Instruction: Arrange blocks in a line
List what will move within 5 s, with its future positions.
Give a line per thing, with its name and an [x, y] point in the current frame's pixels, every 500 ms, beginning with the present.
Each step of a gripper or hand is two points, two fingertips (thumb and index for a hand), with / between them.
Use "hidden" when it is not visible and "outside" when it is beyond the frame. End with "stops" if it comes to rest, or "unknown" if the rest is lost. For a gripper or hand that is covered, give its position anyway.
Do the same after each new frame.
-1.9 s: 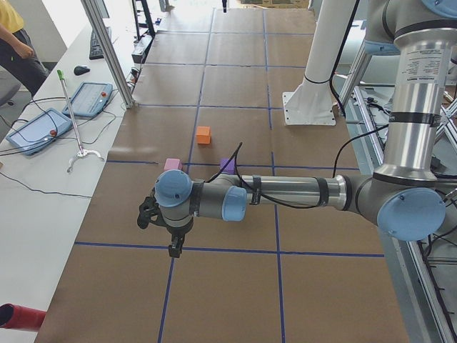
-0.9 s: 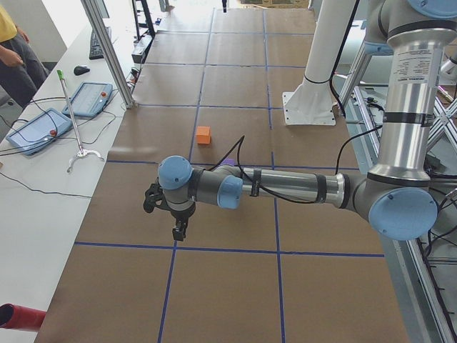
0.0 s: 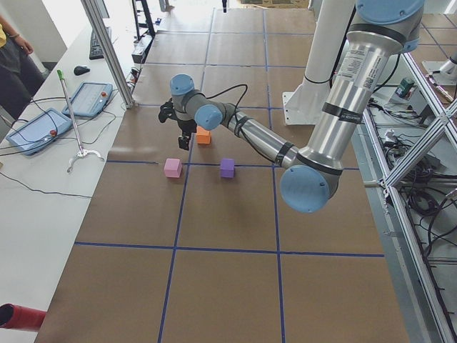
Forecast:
orange block: [204, 135] [204, 135] [204, 135] [204, 135] [204, 135] [204, 135] [204, 135] [201, 132] [197, 128] [195, 136] [193, 151]
human hand on the right: [26, 48]/[30, 54] [37, 42]/[41, 47] [47, 38]/[51, 44] [54, 38]/[57, 45] [57, 38]/[60, 44] stops
robot's left gripper: [187, 149]/[195, 133] [196, 138]/[203, 125] [200, 136]/[205, 122] [204, 135]/[207, 122] [201, 138]/[205, 125] [200, 140]/[204, 127] [201, 142]/[205, 129] [202, 142]/[205, 132] [199, 135]/[202, 127] [184, 143]/[187, 135] [186, 167]/[189, 159]

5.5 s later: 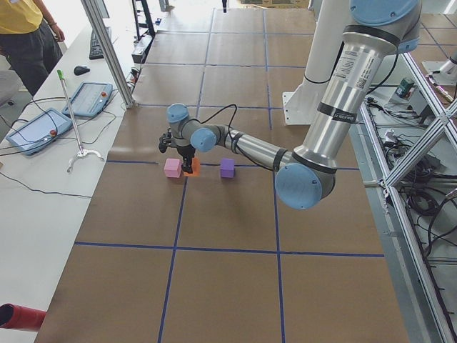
orange block: [191, 167] [195, 167] [198, 168] [201, 168] [201, 168] [202, 167] [202, 167] [202, 167] [202, 167] [202, 167] hidden
human hand on the left: outside outside outside [10, 71]/[11, 76] [10, 69]/[10, 74] [9, 67]/[10, 71] [13, 64]/[14, 68] [21, 61]/[22, 66] [29, 57]/[29, 63] [16, 64]/[18, 69] outside
human hand on the right: [58, 36]/[61, 41] [59, 33]/[62, 38] [59, 29]/[63, 35] [59, 28]/[63, 33] [57, 29]/[60, 35] [55, 31]/[58, 37] [54, 33]/[57, 39] [53, 35]/[56, 41] [52, 38]/[55, 43] [46, 41]/[49, 46] [40, 46]/[44, 51]
robot's left gripper: [190, 173]/[193, 164] [193, 174]/[195, 165] [197, 171]/[199, 163] [201, 175]/[202, 166] [201, 174]/[203, 165] [201, 173]/[202, 164] [201, 174]/[203, 165] [201, 176]/[204, 161] [202, 167]/[205, 151] [198, 158]/[201, 141] [186, 165]/[191, 147]

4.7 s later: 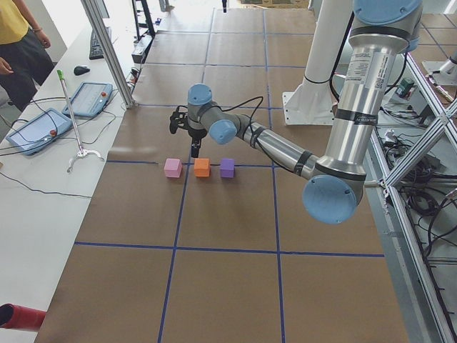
human hand on the left: [10, 67]/[12, 72] outside outside outside [61, 46]/[67, 53] outside outside outside outside [58, 52]/[63, 59] [45, 61]/[50, 67]
human hand on the right: [43, 43]/[46, 48] [37, 48]/[42, 53] [34, 51]/[39, 56] [47, 36]/[51, 41] [53, 23]/[56, 27] [52, 35]/[56, 39] [52, 47]/[58, 52] [52, 57]/[59, 61] outside outside outside
robot's left gripper: [195, 158]/[198, 140] [177, 178]/[185, 159] [163, 227]/[175, 205] [173, 248]/[181, 222] [177, 254]/[182, 227] [177, 253]/[179, 226] [173, 252]/[175, 225] [172, 251]/[175, 224] [170, 245]/[173, 218] [168, 242]/[172, 216] [175, 250]/[180, 223]

